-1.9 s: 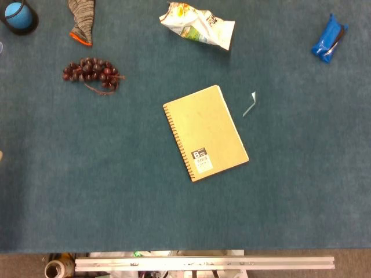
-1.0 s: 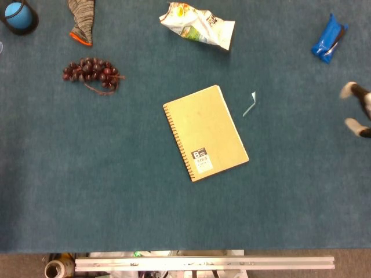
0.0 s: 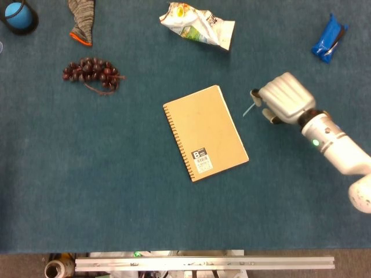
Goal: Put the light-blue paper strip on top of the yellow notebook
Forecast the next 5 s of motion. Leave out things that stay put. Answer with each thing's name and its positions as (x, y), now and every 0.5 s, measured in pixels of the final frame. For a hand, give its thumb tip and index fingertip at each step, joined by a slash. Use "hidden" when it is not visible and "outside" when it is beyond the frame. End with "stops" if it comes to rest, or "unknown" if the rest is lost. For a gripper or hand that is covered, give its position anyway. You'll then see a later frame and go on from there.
light-blue paper strip: (251, 104) (251, 104) (251, 104) (251, 104) (250, 107) (232, 115) (209, 125) (205, 130) stops
white five-fingered robot hand: (264, 111)/(259, 105) (256, 115)/(250, 106) (251, 115)/(245, 106) (248, 113)/(245, 107) (248, 111)/(247, 109) (230, 119)/(230, 116) (204, 129)/(203, 126) (198, 135)/(199, 131) (200, 137)/(201, 130) (206, 142)/(204, 128) (212, 135)/(207, 128)

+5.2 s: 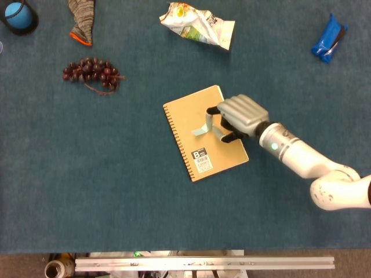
white five-fingered robot hand: (214, 129)/(209, 129) (217, 121)/(209, 128) (216, 120)/(208, 127) (217, 117)/(209, 123) (216, 116)/(209, 123) (219, 118)/(212, 126) (219, 116)/(212, 124) (215, 114)/(210, 123) (214, 114)/(208, 123) (214, 114)/(207, 123) (216, 110)/(210, 119)

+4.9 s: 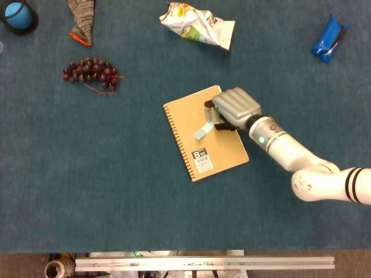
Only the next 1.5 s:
white five-fingered robot hand: (214, 112)/(209, 121) (220, 104)/(210, 111) (274, 87)/(275, 74) outside

